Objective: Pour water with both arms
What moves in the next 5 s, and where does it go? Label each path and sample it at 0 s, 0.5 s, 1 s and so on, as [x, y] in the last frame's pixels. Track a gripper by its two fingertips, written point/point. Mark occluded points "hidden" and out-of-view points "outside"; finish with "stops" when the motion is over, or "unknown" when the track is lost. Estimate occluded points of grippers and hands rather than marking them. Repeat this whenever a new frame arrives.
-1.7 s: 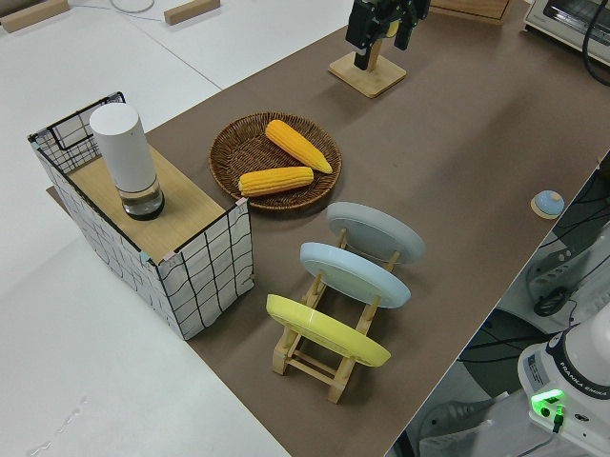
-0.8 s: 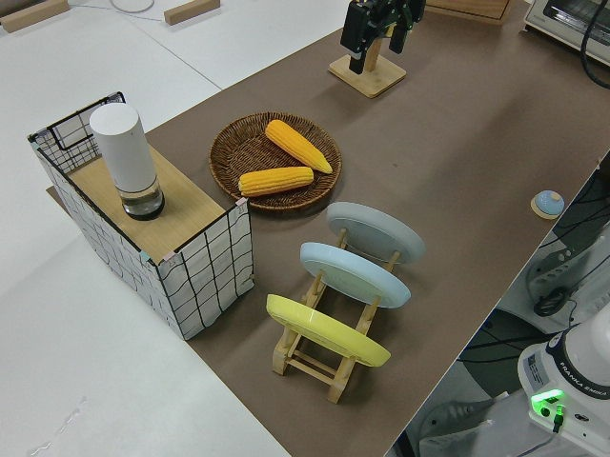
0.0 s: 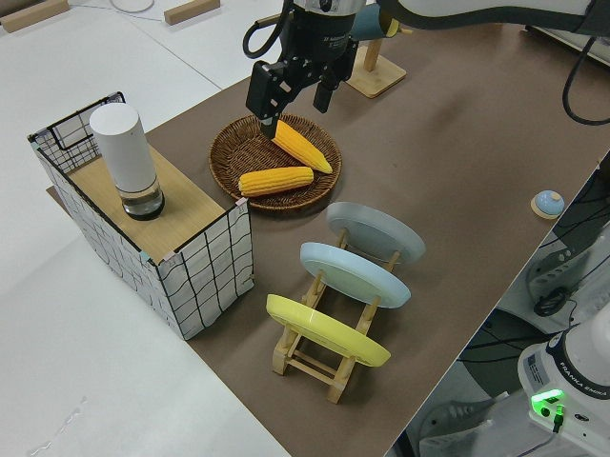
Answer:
clear water bottle with white wrap: [130, 162] [130, 162] [130, 162] [130, 162] [130, 162] [129, 162] [128, 162] [127, 162] [144, 135] [170, 95] [196, 55]
robot's left gripper: [319, 110]/[271, 133] [264, 158]/[207, 190] [206, 153]/[153, 185] [184, 159]/[132, 193] [168, 158]/[117, 192] [159, 147]/[108, 180] [148, 147]/[102, 178] [138, 151]/[105, 175] [134, 144]/[101, 167] [141, 109]/[108, 133] [196, 33]/[165, 54]
robot's right gripper: outside outside/[436, 10] outside/[416, 9] outside/[408, 3] outside outside outside outside outside outside outside

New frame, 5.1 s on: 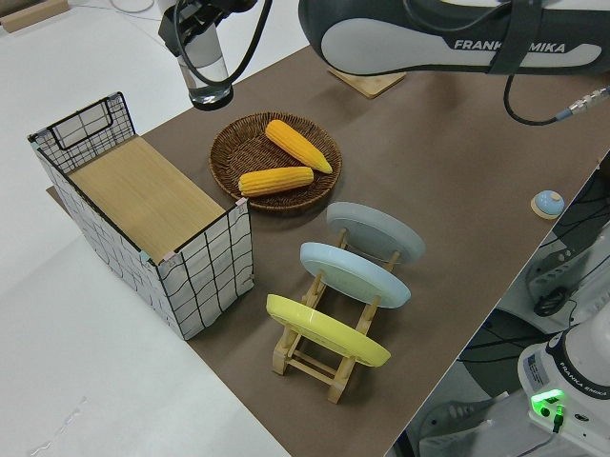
clear water bottle with white wrap: [199, 49] [265, 44] [327, 53] [382, 84] [395, 95] [408, 105] [440, 110] [469, 118] [474, 136] [470, 140] [466, 144]
pink mug: hidden hidden [465, 97] [439, 132] [433, 136] [428, 140] stops
robot's left gripper: [205, 25]/[175, 46] [263, 18]/[238, 36] [335, 30]/[317, 47] [388, 81]/[371, 99] [413, 105]/[396, 122] [413, 105]/[396, 122] [443, 102]/[424, 114] [481, 113]/[461, 125] [480, 133]/[460, 144] [474, 139]/[455, 150] [470, 141]/[451, 151]
robot's right gripper: outside [495, 38]/[494, 39] [485, 82]/[484, 82] [456, 121]/[455, 122] [446, 129]/[438, 130] [454, 103]/[428, 104] [506, 17]/[480, 18] outside outside outside outside

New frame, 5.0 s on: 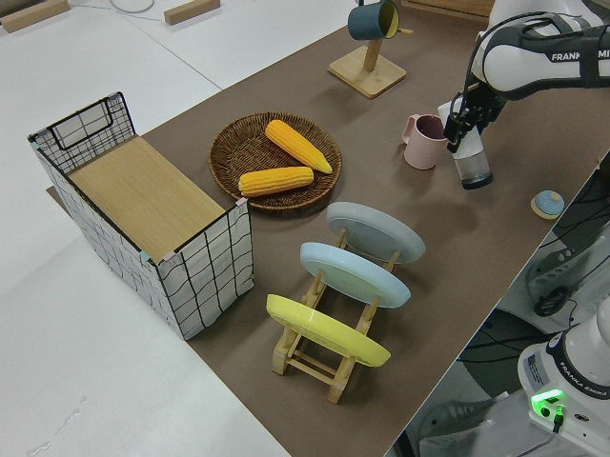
clear water bottle with white wrap: [466, 144] [468, 143] [470, 143] [471, 142] [472, 142] [473, 141] [454, 132] [424, 118] [394, 105] [332, 77] [262, 58]
robot's left gripper: [470, 141]/[451, 151] [473, 140]/[453, 150] [475, 141]/[456, 152] [476, 140]/[456, 150] [478, 139]/[459, 149] [479, 140]/[460, 150] [473, 127]/[454, 137] [467, 136]/[448, 147] [408, 111]/[389, 125] [333, 63]/[312, 76] [269, 41]/[243, 58]

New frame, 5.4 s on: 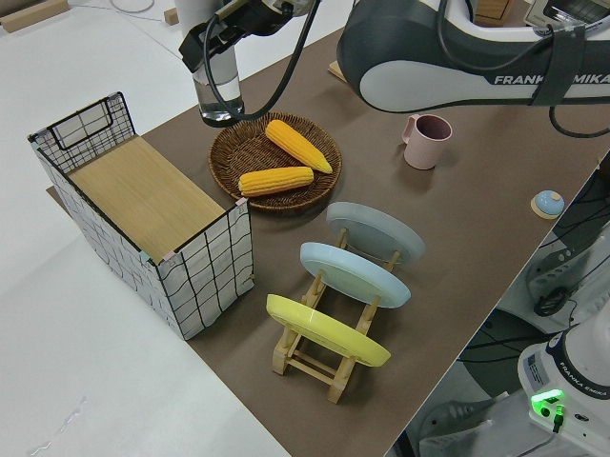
clear water bottle with white wrap: [210, 59] [182, 92] [155, 125] [142, 145] [140, 157] [137, 169] stops
robot's left gripper: [221, 44]/[190, 63] [181, 75]/[147, 96] [161, 122]/[126, 143] [159, 136]/[124, 156] [150, 157]/[115, 178] [149, 159]/[115, 181] [158, 146]/[105, 179] [174, 143]/[118, 173] [196, 150]/[140, 183] [232, 144]/[180, 179] [286, 102]/[239, 134]

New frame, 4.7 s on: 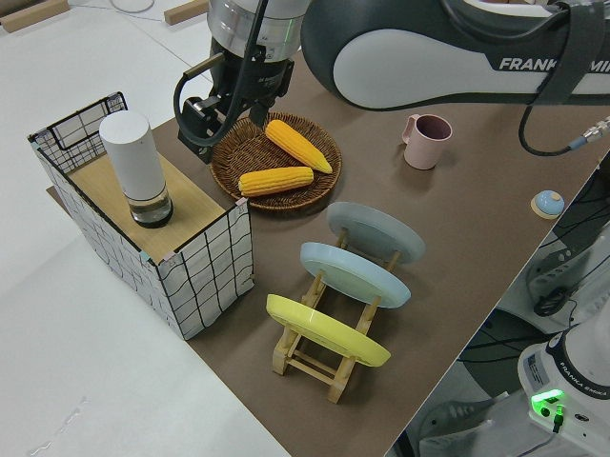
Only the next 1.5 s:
robot's left gripper: [254, 124]/[205, 158] [316, 84]/[271, 113] [388, 49]/[349, 72] [433, 32]/[399, 51]

